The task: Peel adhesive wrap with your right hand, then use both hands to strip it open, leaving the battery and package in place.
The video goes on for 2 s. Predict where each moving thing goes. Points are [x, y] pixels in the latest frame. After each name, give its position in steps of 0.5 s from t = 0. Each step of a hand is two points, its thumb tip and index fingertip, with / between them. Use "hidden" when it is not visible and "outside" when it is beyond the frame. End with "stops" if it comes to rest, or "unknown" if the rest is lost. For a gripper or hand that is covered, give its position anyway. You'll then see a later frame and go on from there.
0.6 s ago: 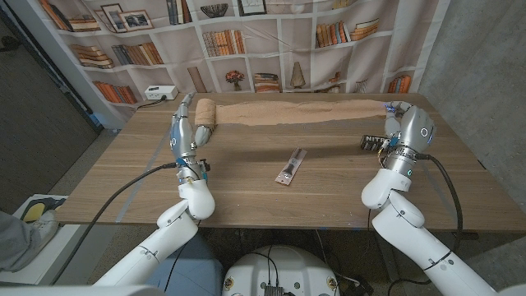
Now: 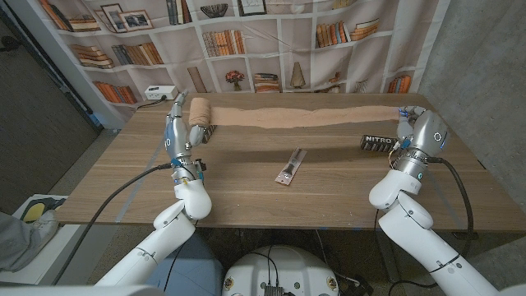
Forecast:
left robot hand: [200, 126]/[186, 94] [195, 127]/[182, 94] [189, 128]/[178, 94] [184, 129]/[173, 96] [179, 130]/[168, 98]
right robot hand: [402, 111]/[399, 109] [410, 114]/[406, 111] [419, 116]/[414, 113] [423, 118]/[419, 115] [425, 118]/[420, 115]

